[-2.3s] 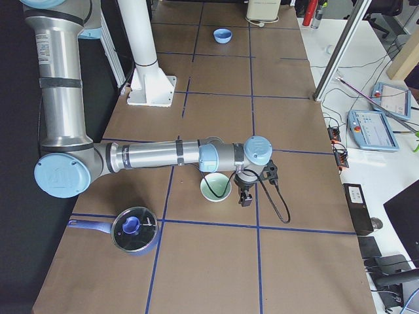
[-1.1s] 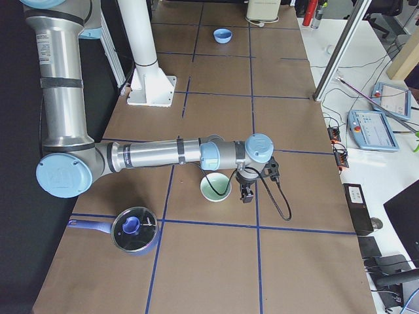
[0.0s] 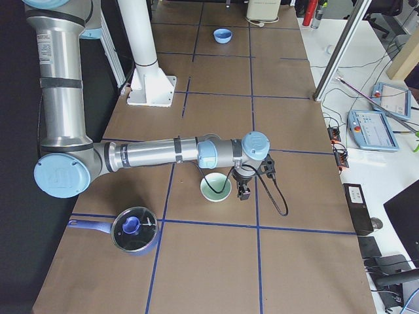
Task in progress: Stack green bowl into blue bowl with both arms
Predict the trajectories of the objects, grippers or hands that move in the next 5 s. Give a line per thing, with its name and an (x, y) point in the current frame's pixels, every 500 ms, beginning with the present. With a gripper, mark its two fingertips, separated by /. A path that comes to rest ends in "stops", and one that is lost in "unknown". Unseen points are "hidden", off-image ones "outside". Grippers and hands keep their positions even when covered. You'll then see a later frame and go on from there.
blue bowl: (223, 36) (223, 36) (223, 37) (225, 39) (233, 54) (235, 71) (230, 79) (225, 87) stops
robot's left gripper: (226, 12)/(225, 15) (223, 27)/(223, 30) (221, 34)/(221, 37) (221, 41)/(221, 42) (234, 51)/(234, 51) (230, 77)/(230, 77) (225, 86)/(225, 86) (222, 87)/(222, 87) (223, 83)/(225, 85) (232, 62)/(235, 63) (238, 56)/(241, 58)
robot's right gripper: (234, 175)/(239, 196) (232, 174)/(237, 194) (231, 173)/(237, 193) (231, 172)/(236, 192) (231, 172)/(236, 192) (231, 172)/(237, 191) (231, 171)/(237, 191) (231, 171)/(237, 191) (231, 169)/(237, 189) (232, 163)/(238, 182) (224, 175)/(225, 194)

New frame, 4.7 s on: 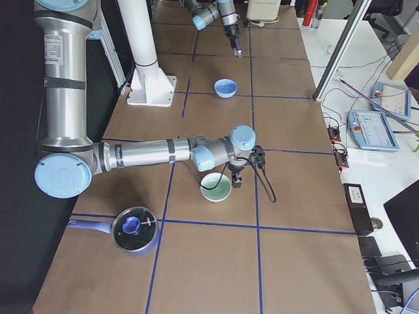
green bowl: (215, 187) (215, 187) (215, 187) (217, 181) (223, 142) (227, 114) (226, 99) (225, 83) (225, 79) (226, 80) (226, 84)
robot's left gripper: (235, 58)/(239, 60) (238, 56)/(241, 58) (238, 57)/(242, 59) (238, 57)/(242, 59) (238, 56)/(242, 57) (242, 49)/(245, 49) stops
robot's right gripper: (230, 165)/(234, 184) (221, 181)/(221, 200) (214, 188)/(213, 206) (212, 197)/(212, 205) (220, 167)/(220, 168) (225, 106)/(225, 108) (220, 85)/(220, 87) (219, 87)/(218, 88) (219, 88)/(219, 89) stops

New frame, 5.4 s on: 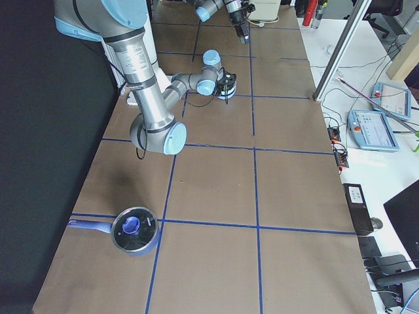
robot's left gripper: (242, 46)/(246, 46) (242, 47)/(246, 47) (241, 47)/(245, 48) (238, 44)/(239, 48) (236, 22)/(234, 28) outside/(232, 4) outside/(225, 1) (222, 0)/(221, 5) (222, 3)/(220, 7) (224, 3)/(222, 7) (226, 2)/(224, 6)
robot's right gripper: (222, 93)/(220, 96) (224, 89)/(219, 101) (231, 99)/(224, 114) (241, 140)/(238, 159) (242, 187)/(247, 209) (238, 188)/(245, 211) (237, 188)/(243, 210) (233, 190)/(239, 212) (230, 183)/(237, 205) (232, 178)/(240, 199) (236, 174)/(242, 194)

